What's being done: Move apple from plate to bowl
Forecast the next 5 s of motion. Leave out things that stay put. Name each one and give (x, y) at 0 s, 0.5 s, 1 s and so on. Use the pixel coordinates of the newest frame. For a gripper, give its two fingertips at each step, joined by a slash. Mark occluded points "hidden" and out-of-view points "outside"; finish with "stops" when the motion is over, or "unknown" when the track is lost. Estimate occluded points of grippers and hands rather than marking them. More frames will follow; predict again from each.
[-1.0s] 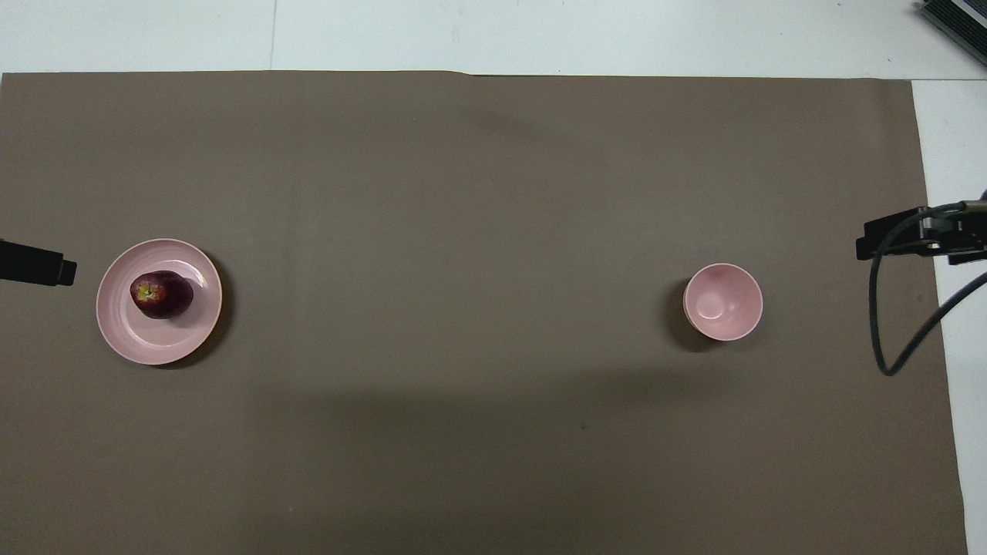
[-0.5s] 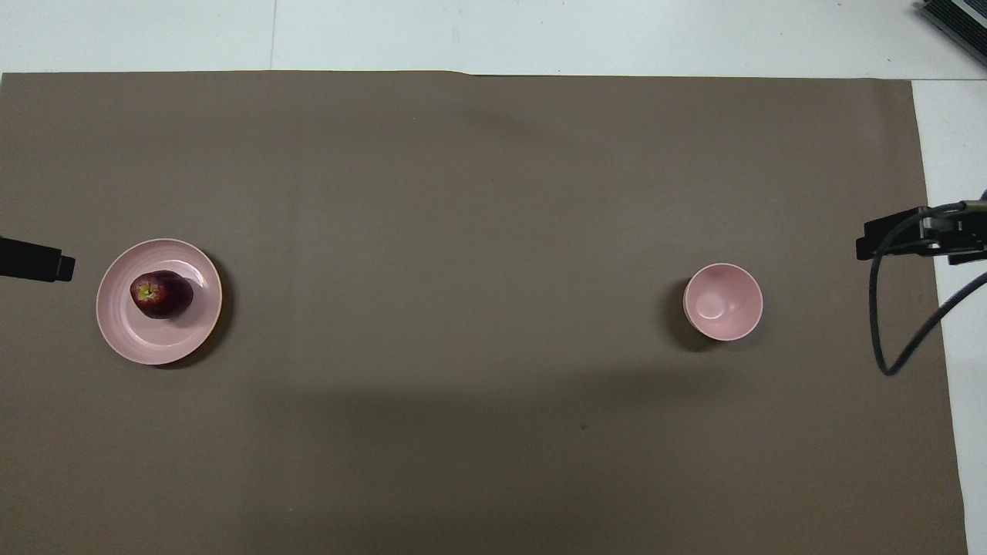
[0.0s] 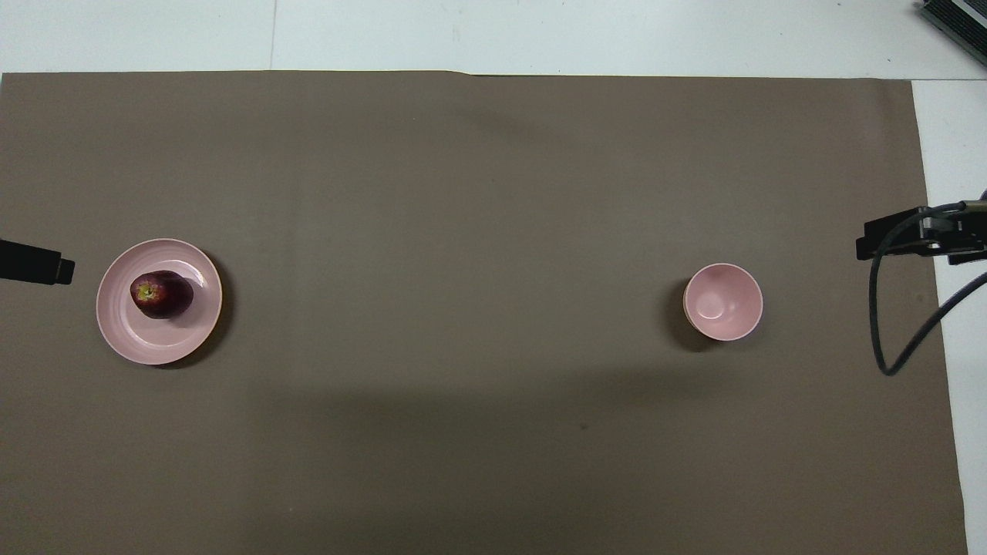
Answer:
dark red apple: (160, 294) (160, 294) (160, 294) (160, 294) (160, 294) (160, 294) (160, 294) (160, 294) (160, 294) (157, 292) (214, 273)
robot's left gripper: (61, 272)/outside (59, 283)/outside (58, 283)/outside (58, 283)/outside (57, 282)/outside (54, 252)/outside (138, 251)/(69, 247) (175, 277)/(117, 273) (173, 284)/(128, 281) (171, 296)/(133, 292) (192, 250)/(158, 253)
robot's right gripper: (951, 253)/(864, 249) (951, 253)/(864, 249) (951, 253)/(864, 249) (951, 253)/(864, 249) (951, 253)/(864, 249) (951, 253)/(864, 249) (951, 253)/(864, 249) (956, 253)/(870, 248) (953, 253)/(866, 249) (884, 258)/(806, 256) (756, 269)/(690, 253)

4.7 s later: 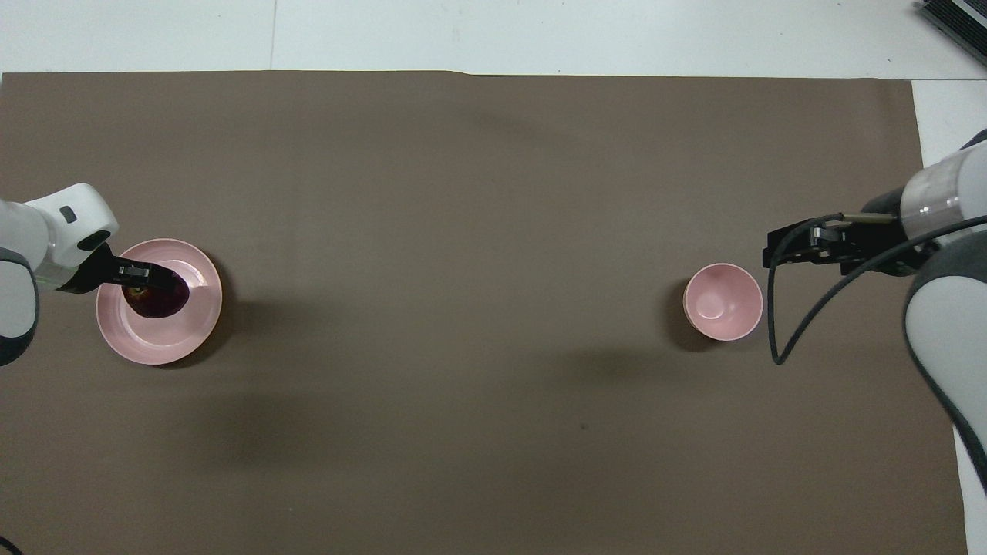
dark red apple: (156, 291) (256, 259) (363, 240) (458, 249) (492, 260) (494, 256) (495, 253) (549, 246) (638, 249) (715, 276) (728, 302)
robot's left gripper: (167, 282)/(128, 278) (234, 226)/(208, 234) (355, 213)/(330, 225) (467, 235)/(438, 247) (494, 244)/(463, 254) (494, 235)/(463, 247) (495, 233)/(464, 246) (462, 201)/(419, 223) (355, 219)/(296, 215) (209, 234)/(129, 218) (126, 281)/(38, 270)
robot's right gripper: (840, 265)/(768, 258) (696, 269)/(637, 243) (595, 266)/(556, 216) (531, 264)/(503, 204) (520, 272)/(493, 211) (510, 282)/(483, 223) (506, 274)/(485, 229) (541, 267)/(517, 225) (664, 248)/(631, 218) (742, 262)/(699, 253) (760, 298)/(719, 296)

